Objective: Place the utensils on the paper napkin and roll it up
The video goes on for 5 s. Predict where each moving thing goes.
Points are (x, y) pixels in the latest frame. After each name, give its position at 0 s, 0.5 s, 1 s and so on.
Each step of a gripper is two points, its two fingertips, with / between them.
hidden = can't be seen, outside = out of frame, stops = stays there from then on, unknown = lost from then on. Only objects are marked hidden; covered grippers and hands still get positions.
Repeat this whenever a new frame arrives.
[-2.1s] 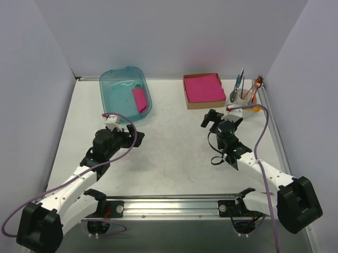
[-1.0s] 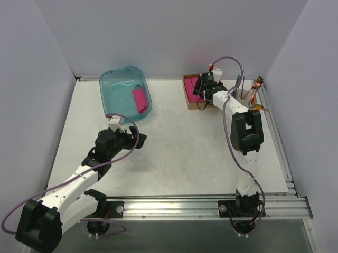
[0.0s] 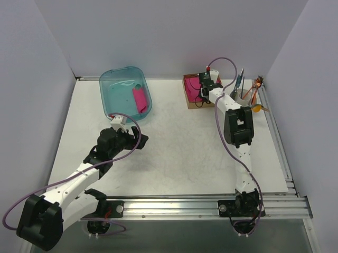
robot's right gripper: (204, 98)/(206, 98) (205, 95)/(206, 96) (206, 86)/(207, 86) (204, 90)/(206, 90) (201, 92)/(204, 92) (200, 98)/(206, 99) (194, 96)/(203, 98) (188, 99)/(198, 102) (188, 100)/(198, 103) (189, 102)/(199, 105) (193, 105)/(201, 107)

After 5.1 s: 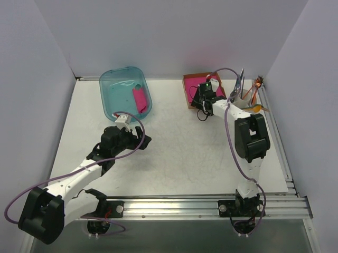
pink paper napkin: (204, 89) (204, 89) (204, 89) (204, 89) (204, 89) (204, 89) (204, 89) (204, 89) (204, 89) (204, 88) (198, 95)
robot's left gripper: (137, 136)/(151, 138) (139, 133)/(153, 135) (159, 110)/(172, 109) (176, 105)/(187, 103) (183, 106)/(190, 101) (188, 102)/(192, 99) (185, 105)/(190, 101) (189, 99)/(190, 98) (190, 99)/(190, 99) (190, 98)/(190, 98) (193, 86)/(193, 86)
robot's right gripper: (194, 104)/(201, 107) (194, 104)/(203, 108) (200, 108)/(209, 111) (202, 107)/(211, 111) (201, 106)/(210, 110) (201, 105)/(210, 109) (201, 106)/(210, 110) (202, 106)/(210, 110) (202, 106)/(210, 110) (202, 108)/(211, 113) (207, 97)/(218, 102)

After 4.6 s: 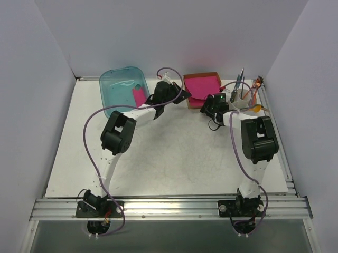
pink paper napkin: (203, 87) (195, 98) (191, 134) (190, 146) (190, 147) (190, 147) (187, 145) (184, 143) (182, 142) stops
robot's left gripper: (190, 95)/(190, 95) (191, 89)/(191, 89) (184, 137)/(184, 137) (169, 151)/(181, 149) (170, 136)/(170, 136) (173, 144)/(173, 144) (168, 143)/(168, 143) (161, 144)/(161, 144) (142, 141)/(158, 139) (124, 137)/(140, 133) (129, 141)/(145, 141)
robot's right gripper: (202, 109)/(212, 114) (210, 93)/(221, 99) (214, 107)/(226, 112) (212, 119)/(223, 124) (206, 140)/(208, 140) (209, 149)/(211, 149) (209, 150)/(210, 151) (204, 141)/(206, 141) (198, 138)/(203, 139) (218, 112)/(226, 115) (251, 109)/(258, 116)

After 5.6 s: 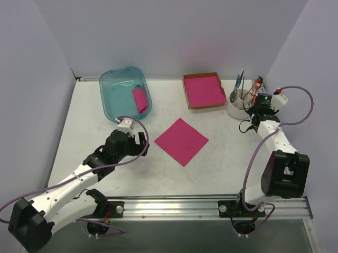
orange spoon: (250, 109) (250, 109) (249, 107) (248, 105) (245, 103) (236, 98) (200, 114) (188, 129) (186, 131) (185, 132) (184, 133)
robot's left gripper: (133, 142)/(149, 144) (135, 143)/(150, 146) (135, 143)/(150, 146) (135, 143)/(150, 146) (135, 144)/(151, 146) (139, 143)/(154, 147) (153, 141)/(165, 146) (171, 124)/(182, 129) (181, 133)/(189, 136) (184, 135)/(185, 135) (182, 135)/(182, 135)
robot's right gripper: (255, 111)/(261, 116) (256, 108)/(260, 112) (258, 109)/(260, 112) (260, 107)/(262, 109) (266, 101)/(268, 103) (265, 92)/(267, 94) (210, 105)/(212, 105) (196, 118)/(198, 118) (193, 119)/(195, 119) (191, 120)/(193, 120) (200, 115)/(209, 116)

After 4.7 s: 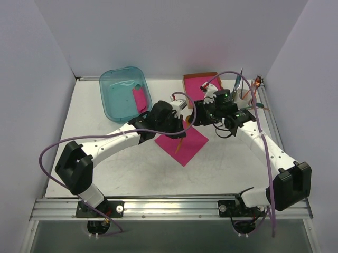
robot's left gripper: (185, 135)/(185, 135) (181, 134)/(181, 134) (182, 136)/(182, 136) (180, 137)/(180, 137) (180, 138)/(180, 138) (182, 134)/(182, 134) (179, 135)/(182, 134) (176, 134)/(183, 132) (168, 120)/(181, 119) (152, 136)/(167, 139) (150, 134)/(165, 138)
robot's right gripper: (189, 120)/(196, 119) (211, 113)/(219, 115) (213, 116)/(221, 118) (214, 115)/(222, 118) (214, 116)/(222, 118) (215, 116)/(223, 119) (216, 116)/(224, 119) (221, 115)/(228, 118) (232, 97)/(246, 102) (237, 84)/(253, 90) (238, 87)/(254, 93)

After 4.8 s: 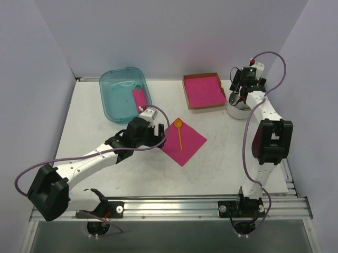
thin dark chopstick: (242, 89) (242, 89) (242, 89) (242, 89) (242, 89) (240, 86) (231, 87) (213, 103) (191, 127) (183, 134) (181, 138)
robot's left gripper: (150, 134)/(166, 138) (152, 135)/(167, 139) (153, 135)/(168, 139) (153, 136)/(168, 140) (154, 137)/(168, 141) (154, 137)/(169, 141) (154, 135)/(169, 139) (160, 134)/(173, 140) (158, 133)/(171, 137) (154, 135)/(168, 137) (154, 138)/(168, 140)
robot's right gripper: (237, 87)/(253, 93) (239, 85)/(255, 91) (243, 87)/(252, 91) (245, 87)/(249, 88) (246, 87)/(248, 88) (247, 81)/(249, 82) (247, 64)/(250, 64) (211, 95)/(213, 95) (188, 119)/(190, 119) (179, 125)/(181, 125) (177, 129)/(179, 129)

